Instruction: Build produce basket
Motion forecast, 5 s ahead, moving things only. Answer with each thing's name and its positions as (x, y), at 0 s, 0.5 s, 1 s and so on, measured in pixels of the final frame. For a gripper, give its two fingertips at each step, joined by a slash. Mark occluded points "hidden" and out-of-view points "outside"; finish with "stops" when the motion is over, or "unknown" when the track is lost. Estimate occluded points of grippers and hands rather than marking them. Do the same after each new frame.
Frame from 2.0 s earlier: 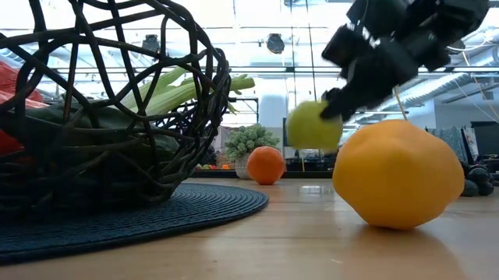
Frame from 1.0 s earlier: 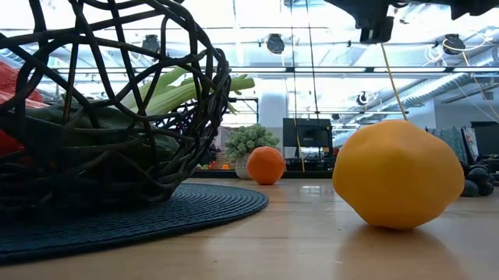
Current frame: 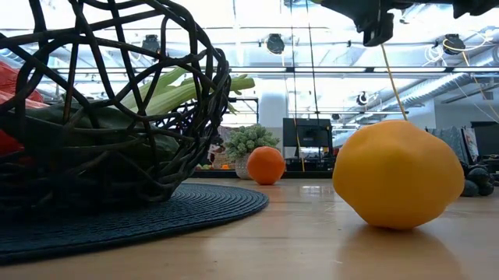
green apple: hidden hidden hidden hidden hidden hidden hidden (336, 26) (332, 30) (327, 32) (326, 27)
robot's left gripper: outside outside outside outside outside (242, 1)/outside (264, 1)/outside (306, 28)/outside (315, 43)/outside (320, 40)/outside (322, 33)/outside
robot's right gripper: outside/(324, 0) outside/(322, 2) outside outside outside outside outside/(327, 10) (342, 1)/(331, 29) (342, 12)/(331, 38) (331, 13)/(321, 37) (332, 14)/(321, 38)

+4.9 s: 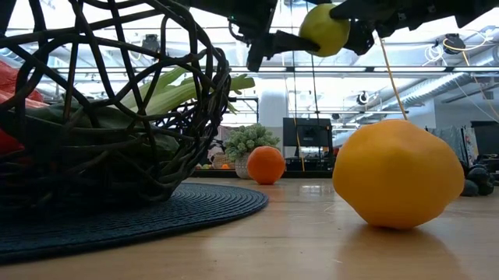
green apple: (324, 30) (332, 12) hidden hidden hidden (158, 56) (163, 124) stops
robot's left gripper: (321, 35)/outside (330, 15)/outside outside outside outside (144, 43)/outside (160, 67)/(200, 8) outside outside outside outside
robot's right gripper: (331, 14)/(321, 38) outside/(325, 23) outside outside outside outside/(338, 6) outside/(323, 3) outside outside/(298, 25) (274, 72)/(280, 89) (268, 133)/(269, 141)

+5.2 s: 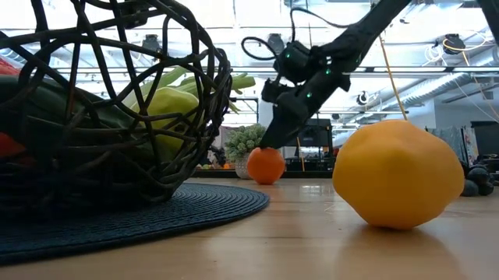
orange: (266, 166) (266, 166) (266, 142) (287, 45) hidden hidden hidden hidden hidden hidden (308, 10)
robot's left gripper: (191, 1)/outside (191, 5)/outside (192, 6)/outside (194, 5)/outside outside outside outside outside outside outside outside
robot's right gripper: (263, 146)/(265, 152) (263, 157)/(268, 165) (261, 129)/(271, 145) (283, 22)/(296, 59) outside outside outside outside outside outside outside/(314, 19)

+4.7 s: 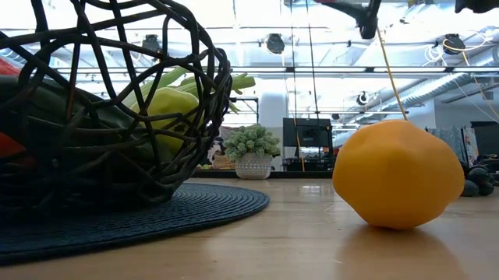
orange: hidden (308, 10) (297, 6) (290, 2) (290, 0) (265, 0) hidden (105, 0) (108, 35) (111, 81) (111, 81)
robot's left gripper: outside outside outside outside outside outside outside outside (159, 17)/outside outside outside
robot's right gripper: outside/(324, 2) outside/(308, 30) outside/(290, 25) outside/(288, 22) outside/(288, 15) outside/(290, 2) outside/(312, 6) outside outside outside outside

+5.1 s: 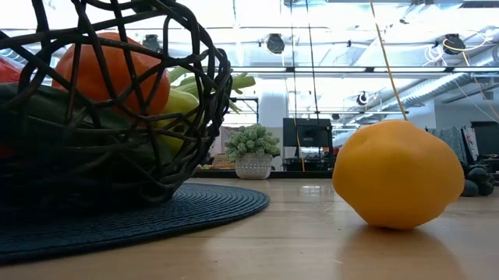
yellow lemon: (398, 174) (398, 174) (398, 174) (398, 174) (398, 150) (398, 114) hidden hidden hidden hidden hidden
robot's right gripper: outside outside/(339, 34) outside/(351, 123) (486, 138)/(337, 174) (451, 144)/(348, 170) outside/(350, 57) outside outside outside outside outside

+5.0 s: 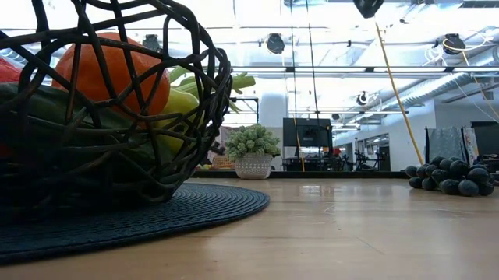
yellow lemon: hidden hidden (345, 1) (345, 7) (345, 12) (340, 10) (340, 7) (297, 4) (242, 1) (143, 0) (82, 4)
robot's left gripper: outside outside outside outside (323, 18)/outside (327, 31)/outside (336, 12)/outside outside outside outside (80, 14)/outside
robot's right gripper: outside outside outside/(335, 2) outside/(337, 16) (348, 1)/(336, 26) outside/(329, 22) outside/(330, 22) outside outside outside outside/(357, 15)

